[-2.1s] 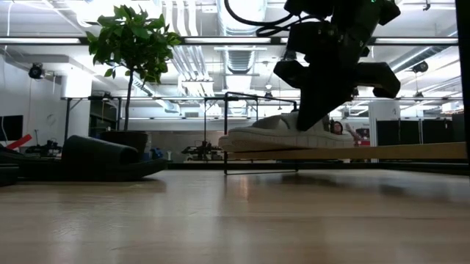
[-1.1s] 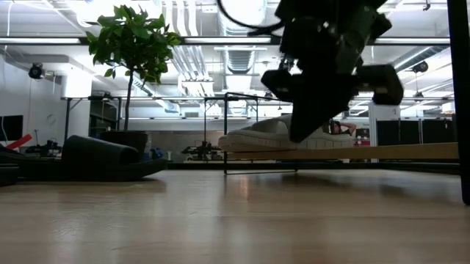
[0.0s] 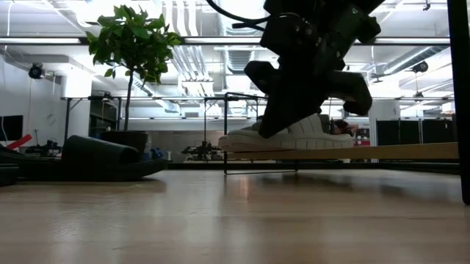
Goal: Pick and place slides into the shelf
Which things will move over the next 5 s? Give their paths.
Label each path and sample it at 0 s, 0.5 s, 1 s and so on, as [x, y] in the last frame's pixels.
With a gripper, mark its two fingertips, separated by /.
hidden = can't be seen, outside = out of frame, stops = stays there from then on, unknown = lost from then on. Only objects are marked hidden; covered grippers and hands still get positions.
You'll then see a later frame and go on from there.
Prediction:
robot's left gripper: outside outside outside outside outside outside outside outside outside outside [157, 26]/[168, 14]
robot's right gripper: [262, 136]/[262, 136] [257, 135]/[257, 135] [252, 134]/[252, 134] [255, 135]/[255, 135] [271, 109]/[271, 109] [309, 137]/[309, 137] [312, 149]/[312, 149] [309, 134]/[309, 134] outside outside outside

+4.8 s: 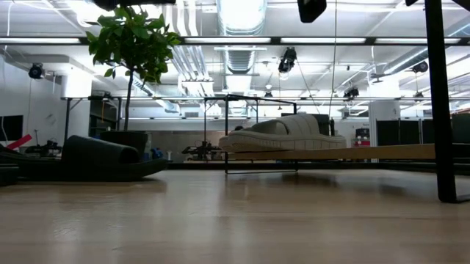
black slide sandal: [84, 161] [84, 161] [84, 161] [84, 161] [85, 161] [89, 162] [93, 162] [105, 142] [123, 108] [141, 75] [153, 36]
robot's left gripper: [176, 1]/outside [126, 66]/[139, 54] [87, 103]/[105, 96] [60, 119]/[81, 116] [69, 134]/[88, 127] [73, 143]/[91, 134] [92, 142]/[107, 131] [97, 145]/[111, 136] [111, 141]/[111, 141] [141, 76]/[141, 76] [155, 9]/[155, 9]

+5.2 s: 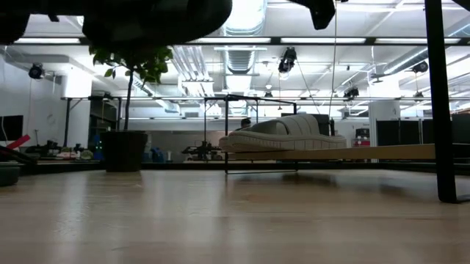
black slide sandal: [156, 19] [178, 8] [197, 1] [211, 1] [225, 1] [240, 3] [255, 5] [274, 9] [313, 22] [352, 35] [352, 67]
robot's right gripper: outside outside outside outside outside outside outside outside [370, 3]/[370, 6] [388, 6]/[388, 9] [397, 33]/[397, 36]

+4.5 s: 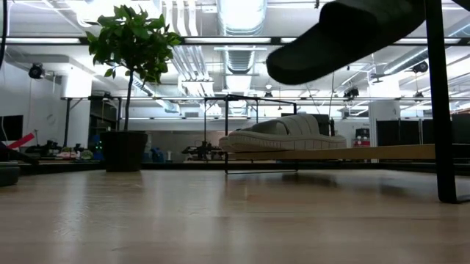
black slide sandal: [352, 35] [352, 67] [351, 91] [351, 104] [350, 116] [349, 123] [348, 128] stops
robot's right gripper: [388, 6]/[388, 9] [397, 33]/[397, 36] [390, 53]/[390, 56] [383, 72]/[384, 75] [377, 98]/[378, 101] [377, 108]/[378, 111] [378, 126]/[379, 128] [376, 133]/[379, 138] [378, 131]/[383, 137] [371, 82]/[372, 90] [372, 47]/[372, 47]

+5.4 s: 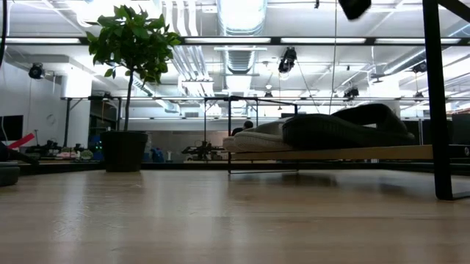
black slide sandal: [4, 174] [4, 174] [4, 174] [4, 174] [4, 174] [4, 174] [4, 174] [3, 170] [3, 158] [9, 117] [42, 85]
robot's left gripper: outside outside outside outside outside outside outside outside outside outside [64, 40]/[64, 40]

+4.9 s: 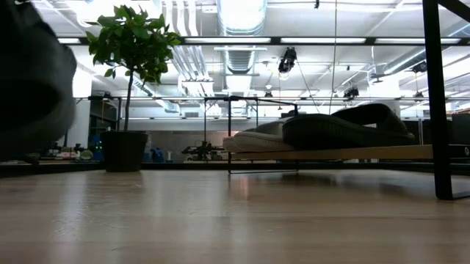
black slide sandal: [22, 99] [123, 30] hidden hidden hidden hidden hidden hidden hidden [322, 19] [344, 40]
robot's left gripper: [29, 49]/[29, 49] outside outside outside outside outside outside outside outside outside outside
robot's right gripper: outside outside outside outside outside outside outside outside outside [382, 6]/[381, 9] [413, 35]/[412, 38]

